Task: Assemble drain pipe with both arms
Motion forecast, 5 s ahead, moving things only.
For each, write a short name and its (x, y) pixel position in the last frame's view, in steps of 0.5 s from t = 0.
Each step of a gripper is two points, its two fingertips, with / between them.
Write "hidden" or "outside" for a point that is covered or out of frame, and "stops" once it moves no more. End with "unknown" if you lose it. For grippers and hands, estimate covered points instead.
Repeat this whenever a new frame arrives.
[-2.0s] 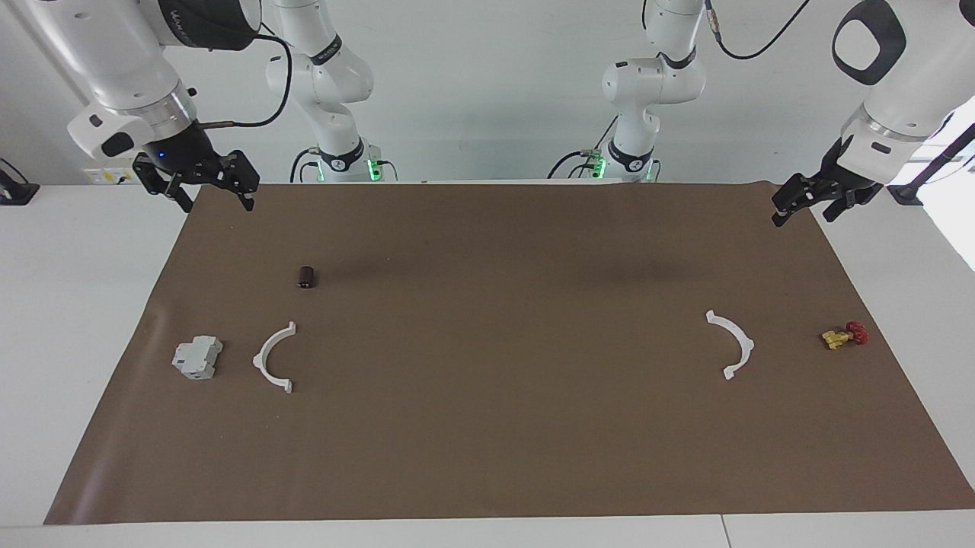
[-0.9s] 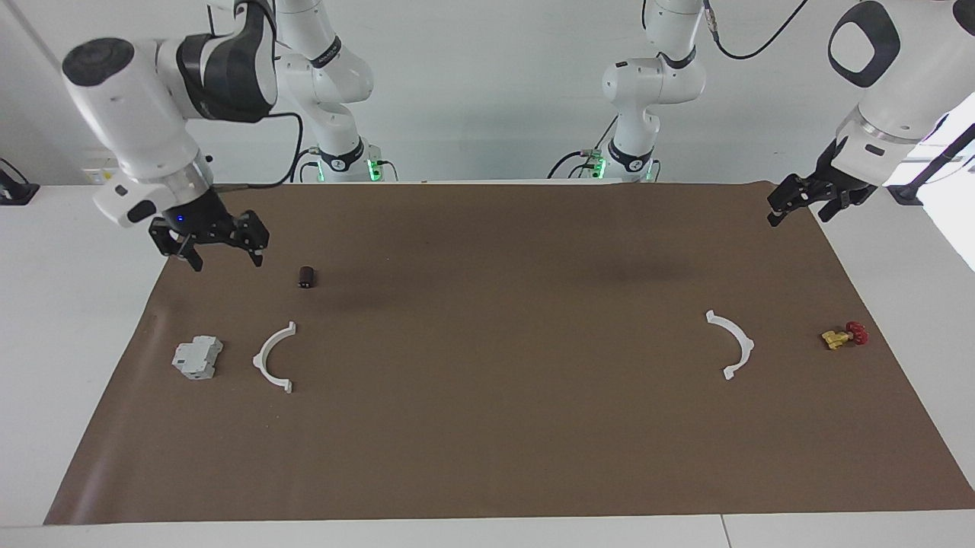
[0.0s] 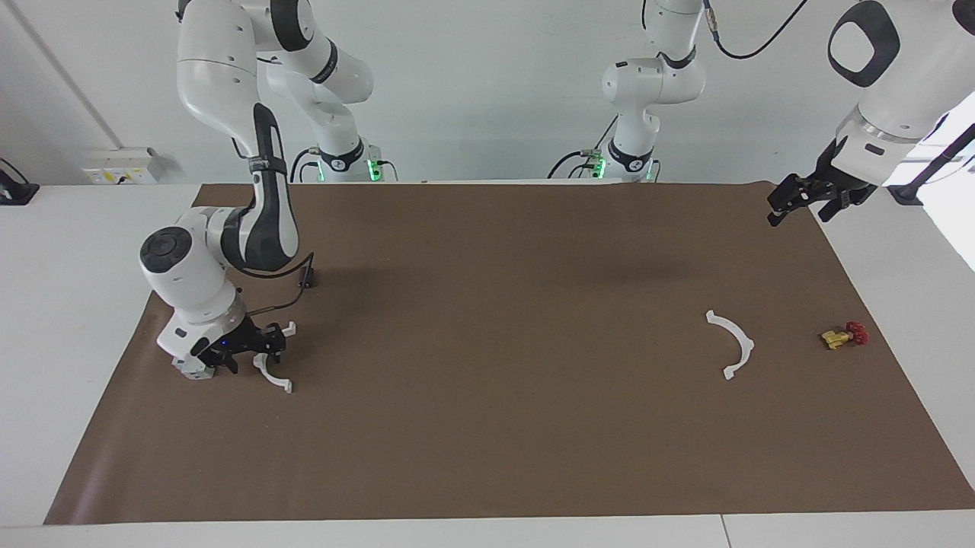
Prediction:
white half-ring pipe clamp: (273, 356) (273, 356) (287, 352) (391, 340) (453, 329) (448, 332) stops
white half-ring pipe clamp: (733, 342) (733, 342) (733, 342) (733, 342) (733, 342) (733, 342) (733, 342) (733, 342) (733, 344) (718, 336) (642, 340)
robot's left gripper: (776, 222)/(824, 217) (777, 225)/(825, 220) (778, 225)/(825, 220) (782, 232)/(830, 227) (759, 289)/(805, 286) (750, 330)/(793, 327) (738, 341)/(779, 339) (739, 344)/(763, 343) (746, 345)/(755, 344) (734, 336)/(743, 335) (653, 340)/(663, 338)
robot's right gripper: (234, 370)/(274, 360) (245, 366)/(272, 359) (258, 364)/(268, 361) (385, 342)/(395, 341) (421, 342)/(430, 343) (428, 337)/(437, 336) (428, 339)/(437, 338) (428, 340)/(437, 339) (418, 340)/(447, 337) (361, 308)/(409, 308) (255, 214)/(311, 218)

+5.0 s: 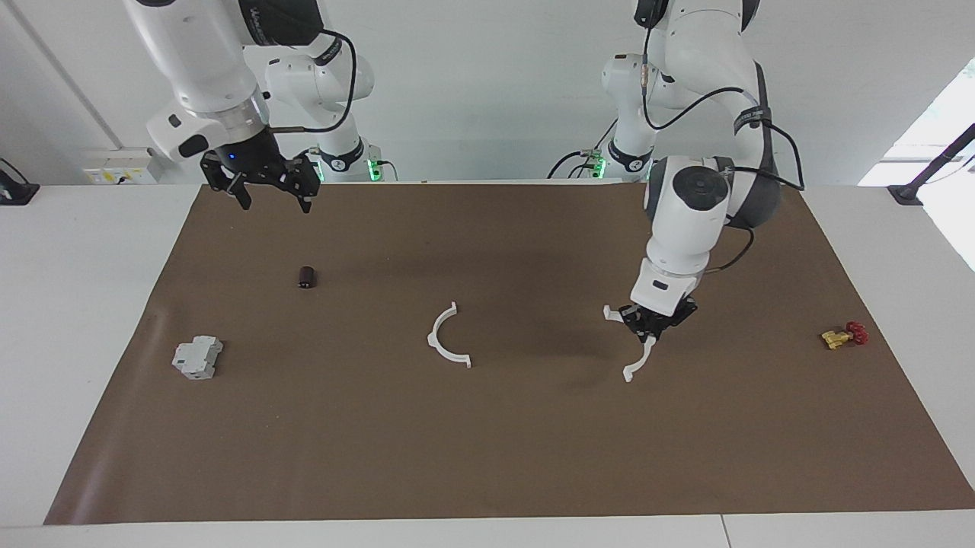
white half-ring pipe clamp: (634, 341) (559, 351) (517, 350) (490, 340) (481, 336) stops
robot's left gripper: (644, 340)/(654, 338) (561, 352)/(570, 349) (521, 345)/(530, 342) (497, 336)/(506, 333) (491, 332)/(499, 329) (487, 329)/(496, 326) (486, 328)/(495, 326) (486, 329)/(494, 326) (486, 329)/(494, 326) (474, 332)/(506, 323) (530, 329)/(569, 316)
robot's right gripper: (249, 206)/(305, 210) (246, 194)/(300, 197) (226, 207)/(281, 209) (213, 212)/(269, 212) stops

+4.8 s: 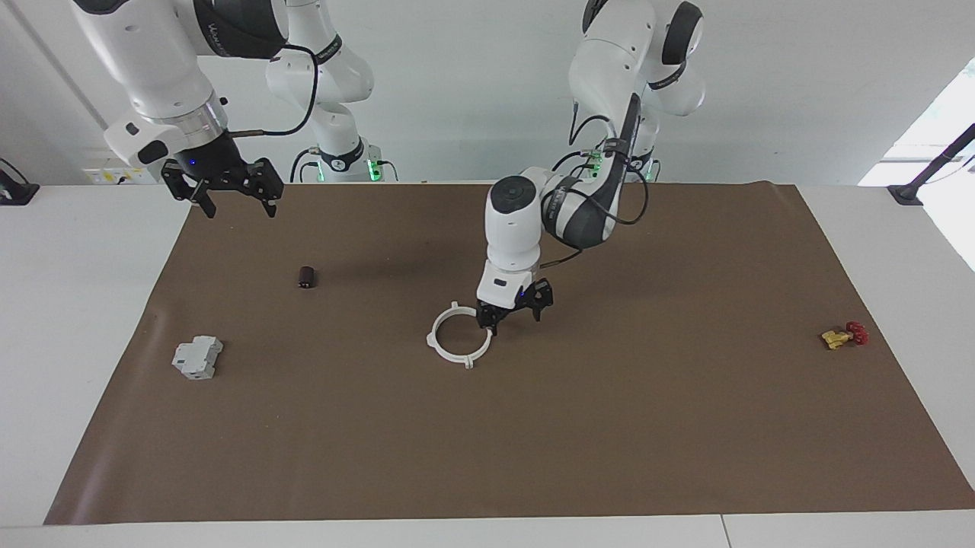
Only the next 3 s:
robot's left gripper: (496, 333)/(535, 320) (616, 312)/(658, 301) (703, 262)/(748, 255) (753, 216)/(802, 211) (770, 210)/(818, 206) (780, 209)/(829, 205) (778, 209)/(827, 206)

